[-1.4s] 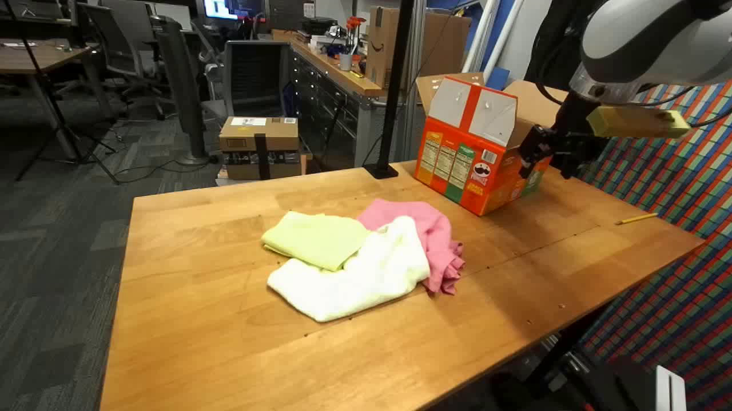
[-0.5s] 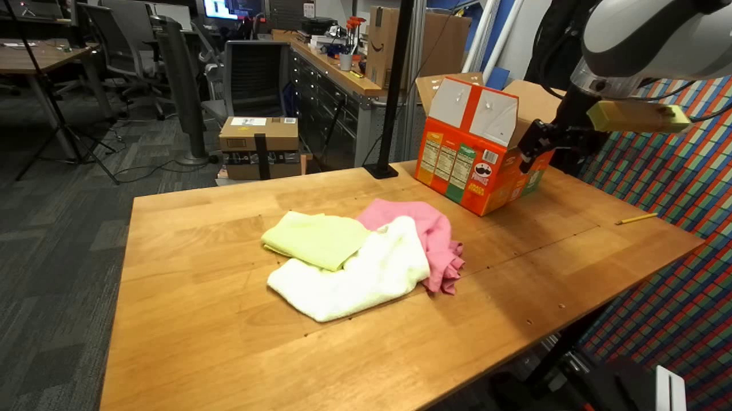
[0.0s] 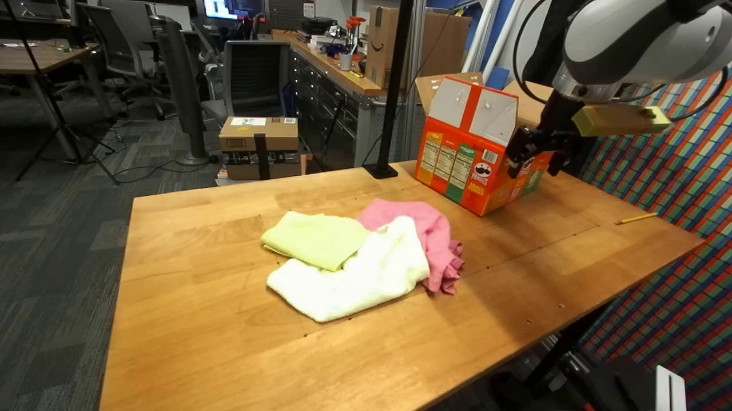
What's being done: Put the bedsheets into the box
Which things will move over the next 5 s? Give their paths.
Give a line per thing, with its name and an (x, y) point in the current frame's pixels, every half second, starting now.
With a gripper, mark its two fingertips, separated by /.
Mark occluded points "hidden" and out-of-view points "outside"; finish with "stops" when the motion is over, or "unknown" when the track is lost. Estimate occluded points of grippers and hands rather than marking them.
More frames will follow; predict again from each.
pink cloth: (421, 237) (421, 237) (421, 237) (421, 237) (421, 237) (421, 237) (421, 236) (423, 227) (421, 185) (426, 116) (432, 37)
gripper: (551, 173)/(514, 176) (484, 169)/(453, 179) (427, 169)/(398, 179) (439, 189)/(414, 200) (447, 204)/(425, 217) (449, 221)/(430, 235) (443, 231)/(435, 237) (438, 220)/(438, 220) (444, 173)/(444, 173) (444, 95)/(444, 95) (469, 3)/(468, 4)

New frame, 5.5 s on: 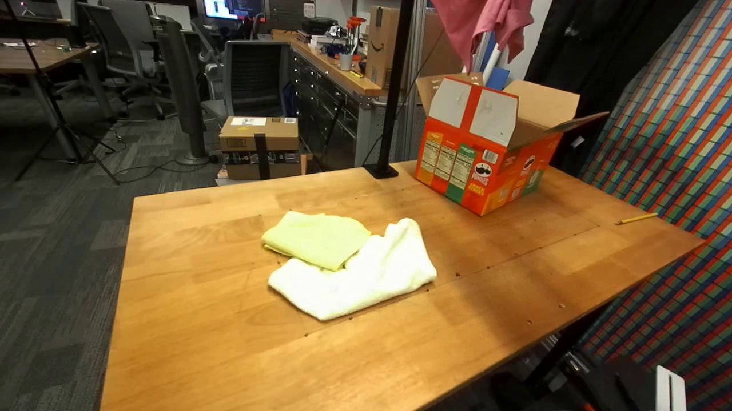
pink cloth: (480, 14) (498, 51) hidden hidden hidden hidden hidden hidden hidden hidden hidden
gripper: outside (536, 24)/(535, 25) (519, 80)/(503, 86) (510, 65)/(482, 77) (481, 38)/(453, 48) (442, 94)/(418, 103) (432, 133)/(411, 147) (412, 171)/(390, 193) (414, 208)/(392, 235) (393, 245)/(369, 275) (380, 265)/(357, 297)

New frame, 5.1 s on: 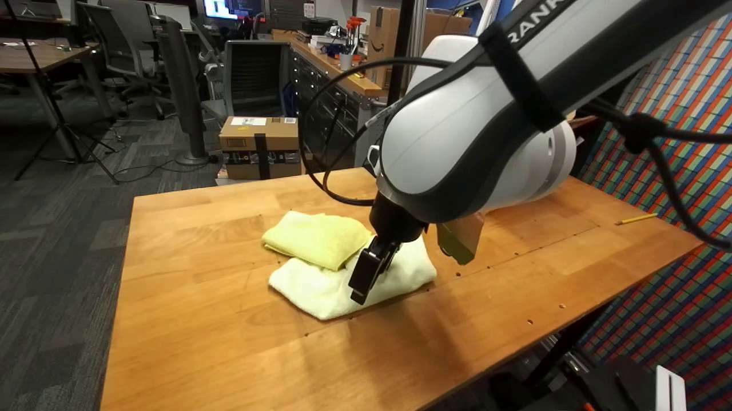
pale cream cloth: (359, 274) (358, 275) (356, 276) (364, 213) (372, 150) (381, 65) (429, 23) (482, 13) (538, 39) (540, 88) (538, 105)
gripper: (380, 268)/(358, 300) (381, 280)/(361, 311) (372, 292)/(362, 309) (372, 273)/(372, 273) (384, 162)/(384, 162) (404, 31)/(404, 31) outside outside (571, 0)/(571, 0) (561, 60)/(544, 67) (542, 76)/(507, 91)

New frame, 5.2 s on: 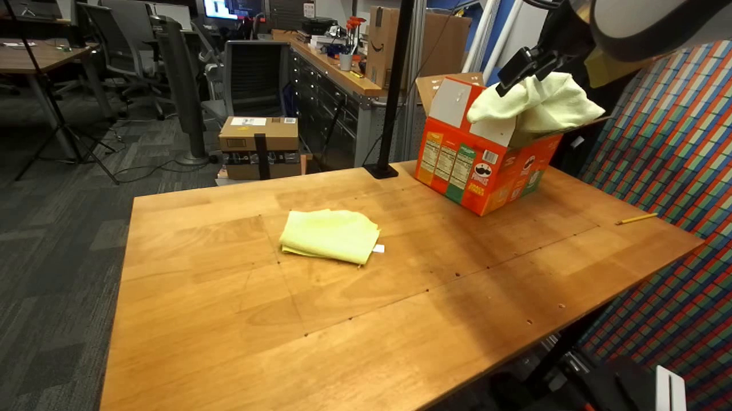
yellow cloth: (331, 235) (331, 235) (331, 235) (331, 235) (331, 235) (331, 235) (331, 235) (331, 235) (331, 235) (328, 229) (352, 211)
gripper: (536, 76)/(500, 92) (494, 85)/(464, 106) (440, 125)/(420, 154) (395, 147)/(380, 180) (360, 142)/(341, 169) (354, 165)/(334, 188) (354, 193)/(334, 216) (362, 207)/(344, 229) (366, 225)/(349, 248) (356, 225)/(348, 237) (375, 211)/(374, 212)

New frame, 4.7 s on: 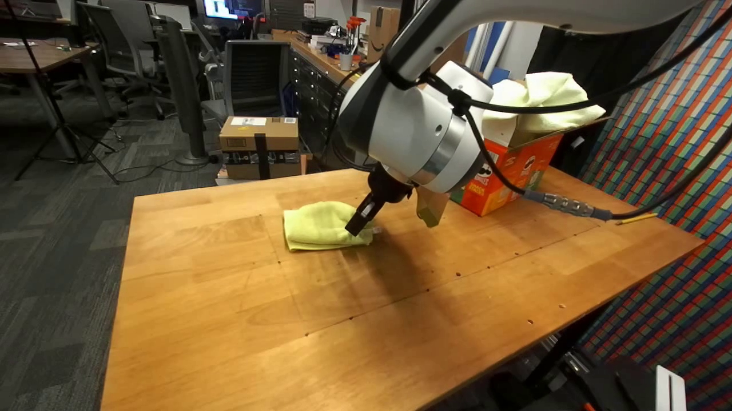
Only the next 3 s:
pale cream cloth: (538, 105) (537, 106) (535, 120) hidden hidden hidden hidden
yellow cloth: (327, 227) (365, 200) (405, 138) (425, 85) (455, 40) (509, 17) (505, 62)
gripper: (356, 225)/(351, 231) (390, 197)/(389, 198) (425, 132)/(424, 133) (447, 78)/(446, 79) (476, 37)/(474, 38) (535, 9)/(534, 10) (537, 47)/(532, 50)

